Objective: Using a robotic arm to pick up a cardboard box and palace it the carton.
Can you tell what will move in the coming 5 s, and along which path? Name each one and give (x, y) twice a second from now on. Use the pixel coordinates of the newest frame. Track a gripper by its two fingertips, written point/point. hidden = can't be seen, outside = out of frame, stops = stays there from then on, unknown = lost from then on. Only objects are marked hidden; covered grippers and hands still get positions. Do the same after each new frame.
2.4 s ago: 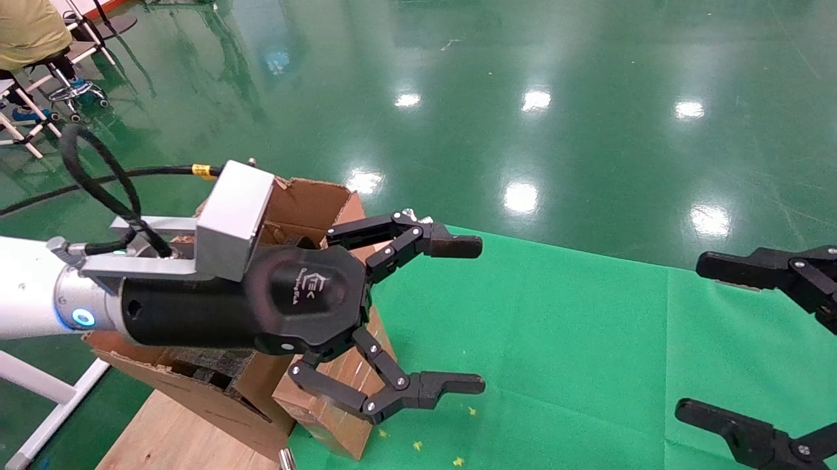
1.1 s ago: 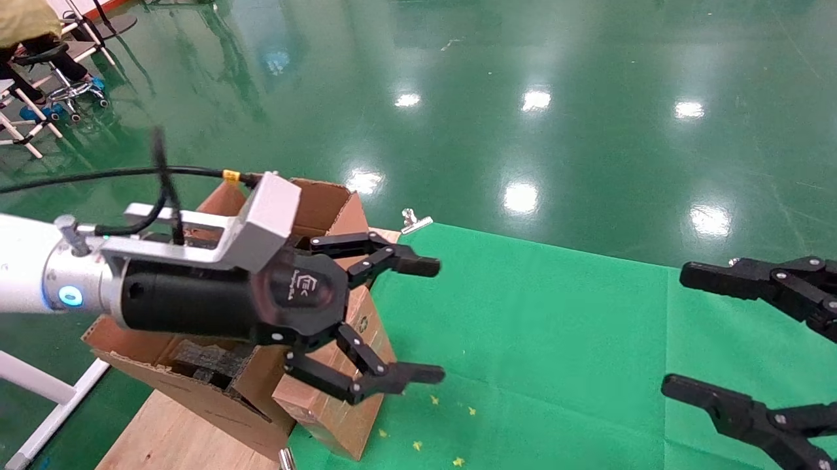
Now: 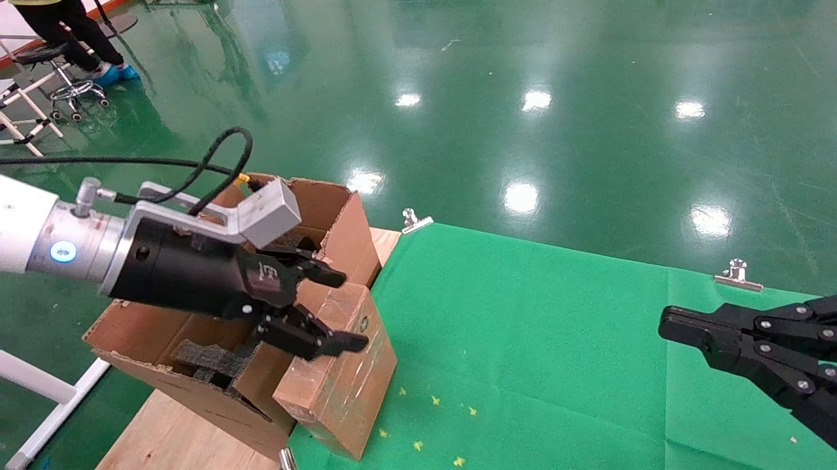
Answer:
small taped cardboard box: (336, 371) (336, 371) (336, 371) (336, 371) (337, 370) (316, 337) (264, 254) (212, 172) (180, 194) (177, 241) (192, 272)
robot's left gripper: (362, 355)/(352, 297) (351, 348)/(329, 305) (350, 374)/(325, 332) (347, 387)/(322, 346) (348, 385)/(326, 349) (347, 376)/(334, 355) (330, 228)/(323, 223) (217, 132)/(210, 129) (166, 195)/(159, 191) (172, 238)/(166, 235) (184, 266)/(178, 263)

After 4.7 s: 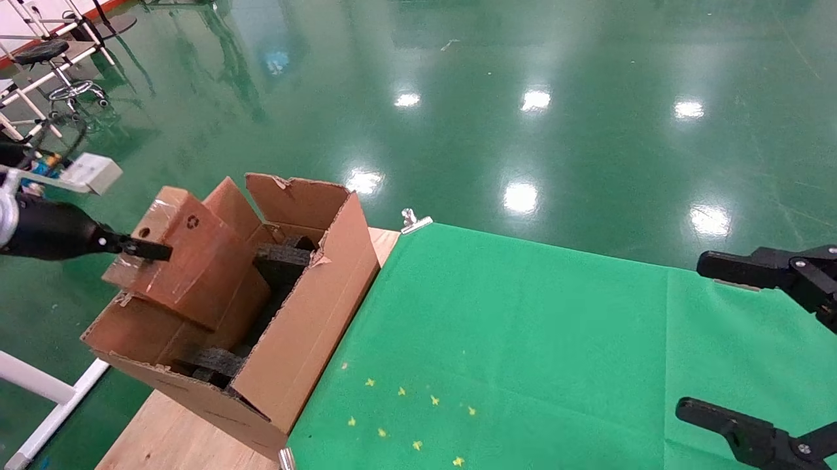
small taped cardboard box: (183, 260) (197, 281) (207, 292) (214, 297) (217, 299) (232, 312) (251, 326) stops
robot's left gripper: (176, 252)/(170, 249) (189, 274)/(183, 271) (204, 289)/(198, 286) (216, 298)/(211, 296) (217, 298)/(209, 295) (221, 296)/(201, 288) (239, 241)/(206, 234) (267, 172)/(236, 175) (295, 159)/(270, 168) (321, 163)/(297, 162) (370, 187)/(350, 164)

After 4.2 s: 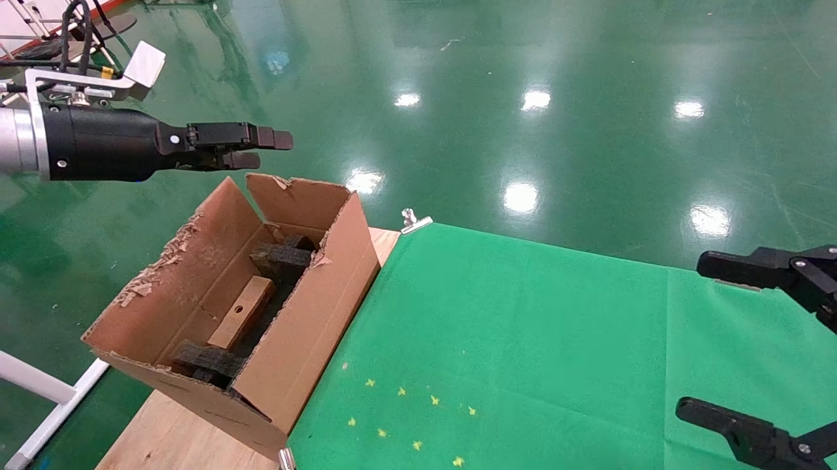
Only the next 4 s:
robot's left gripper: (301, 159)/(276, 166) (341, 170)/(318, 161) (390, 203)/(371, 171) (436, 269)/(425, 205) (474, 393)/(477, 278) (481, 435)/(488, 302) (479, 421)/(484, 294) stops

